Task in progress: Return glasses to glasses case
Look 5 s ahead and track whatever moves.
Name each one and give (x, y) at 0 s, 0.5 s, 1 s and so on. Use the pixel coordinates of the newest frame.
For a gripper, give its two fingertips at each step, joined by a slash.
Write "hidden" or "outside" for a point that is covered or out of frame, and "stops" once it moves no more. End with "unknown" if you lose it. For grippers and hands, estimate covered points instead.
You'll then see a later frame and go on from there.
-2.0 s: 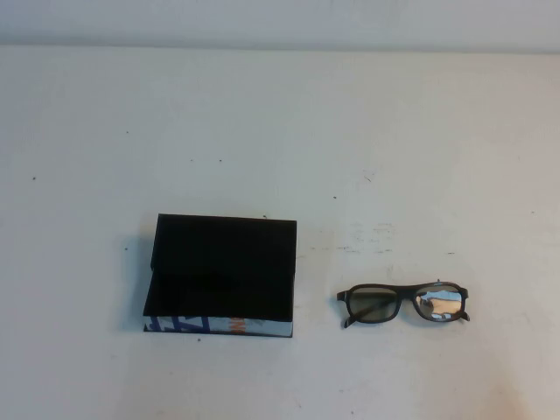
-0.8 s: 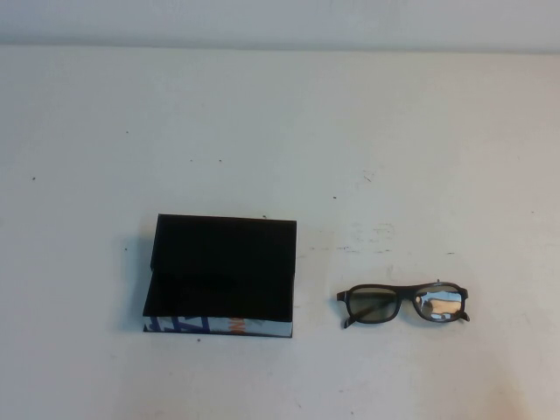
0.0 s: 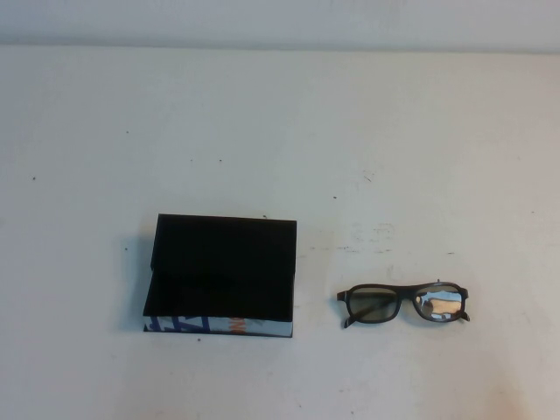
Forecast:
black-framed glasses: (403, 304) (403, 304) (403, 304) (403, 304) (403, 304) (403, 304) (403, 304) (403, 304) (404, 305) (410, 306) (369, 299)
robot's right gripper: outside outside outside outside (450, 334)/(450, 334) (407, 308)/(408, 298) (409, 308)/(405, 274) (405, 317)/(400, 284) (410, 318)/(406, 294) (411, 312)/(409, 302) (398, 306)/(397, 300)

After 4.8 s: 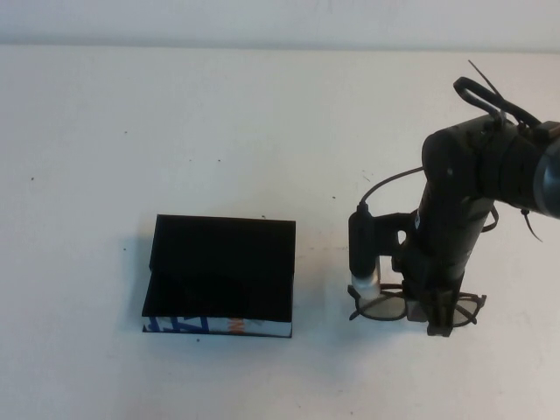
black-framed glasses: (417, 305) (298, 289) (225, 284) (223, 296) stops
robot's left gripper: outside outside outside outside outside outside outside outside outside outside (46, 365)/(46, 365)
robot's right gripper: (416, 317)/(415, 310) (302, 279)/(302, 271) (213, 292)/(213, 285) (221, 304)/(221, 298) (221, 307)/(221, 300) (224, 312)/(224, 289) (225, 297)/(226, 273) (244, 217)/(251, 204) (303, 168)/(303, 168) (297, 164)/(297, 164) (303, 160)/(303, 160)

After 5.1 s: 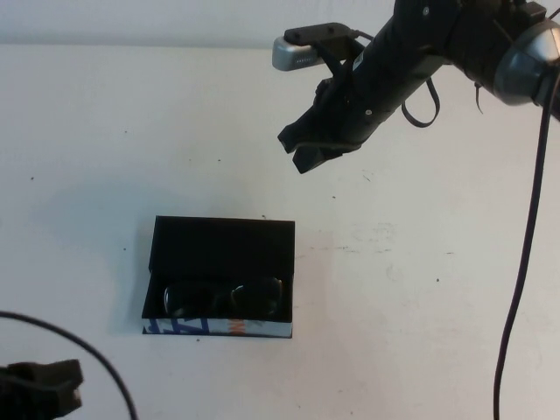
black glasses case: (220, 276) (220, 276) (220, 276) (220, 276) (220, 278) (223, 289) (217, 309) stops
robot's left gripper: (80, 366)/(80, 366) (183, 350)/(183, 350) (213, 354)/(213, 354) (210, 337)/(210, 337) (210, 337)/(210, 337) (209, 338)/(209, 338) (191, 327)/(191, 327) (132, 256)/(132, 256) outside outside outside
robot's right gripper: (303, 162)/(303, 162) (292, 159)/(292, 159) (271, 173)/(271, 173) (264, 200)/(264, 200) (253, 217)/(253, 217) (236, 232)/(236, 232) (224, 290)/(224, 290) (233, 321)/(233, 321) (243, 267)/(243, 267) (393, 301)/(393, 301) (475, 339)/(475, 339)

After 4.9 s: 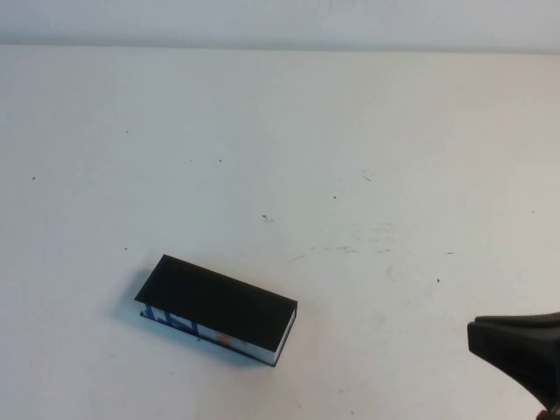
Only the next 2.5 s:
robot's right gripper: (471, 330)/(471, 330) (484, 344)/(484, 344) outside outside stops

